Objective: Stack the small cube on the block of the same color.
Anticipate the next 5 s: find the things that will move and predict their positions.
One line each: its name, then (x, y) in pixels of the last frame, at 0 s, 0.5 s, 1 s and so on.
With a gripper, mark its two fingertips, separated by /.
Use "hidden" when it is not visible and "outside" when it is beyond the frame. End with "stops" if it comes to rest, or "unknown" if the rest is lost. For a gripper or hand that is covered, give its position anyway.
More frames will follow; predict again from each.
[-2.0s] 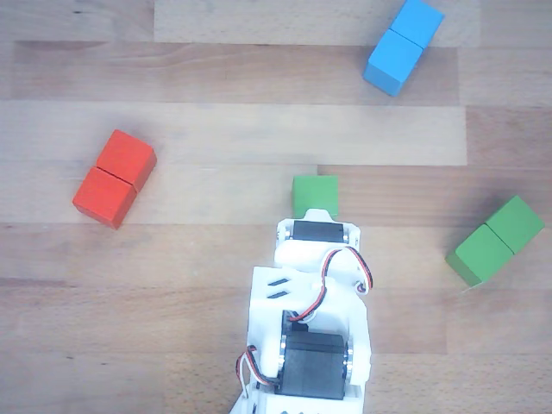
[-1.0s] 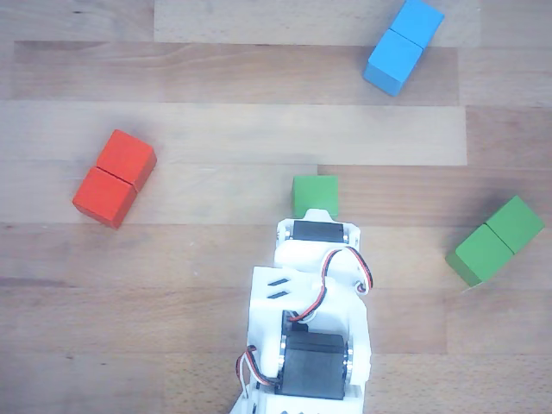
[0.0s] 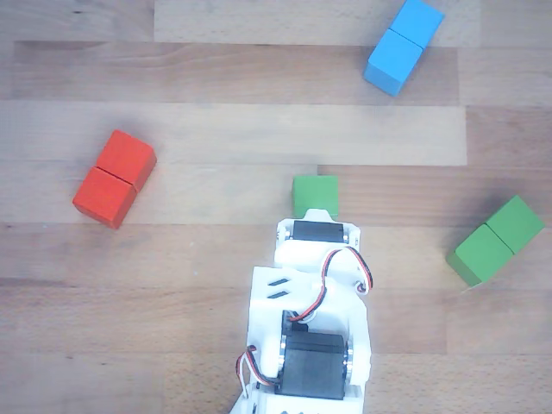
white robot gripper: (315, 228)/(314, 240) (316, 228)/(315, 240) (323, 205)/(322, 217) (324, 202)/(324, 215) (323, 194)/(322, 217) (318, 180)/(317, 216) (318, 166)/(317, 220) (318, 165)/(317, 224) (318, 176)/(317, 235) (318, 174)/(317, 232) (317, 170)/(316, 228)

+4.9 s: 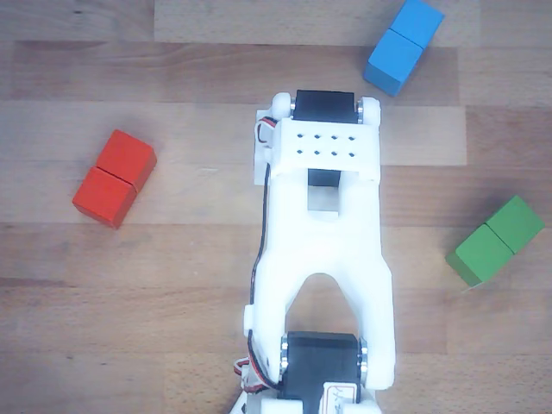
white robot gripper: (317, 169)/(317, 228) (317, 172)/(316, 229) (317, 178)/(316, 217) (317, 176)/(316, 216) (415, 160)/(400, 198) (490, 189)/(465, 222) (515, 213)/(486, 242) (513, 217)/(484, 245) (518, 209)/(484, 243) (519, 187)/(480, 232) (451, 132)/(424, 189)

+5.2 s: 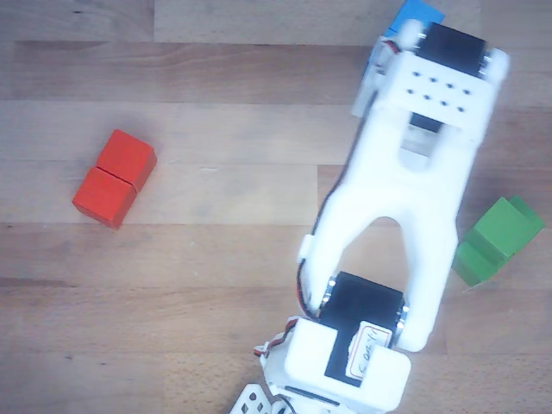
white robot gripper: (412, 106)/(394, 168) (326, 106)/(323, 156) (311, 154)/(310, 179) (307, 189)/(306, 202) (306, 205)/(305, 217) (305, 226)/(304, 238) (307, 227)/(306, 239) (313, 228)/(312, 240) stops

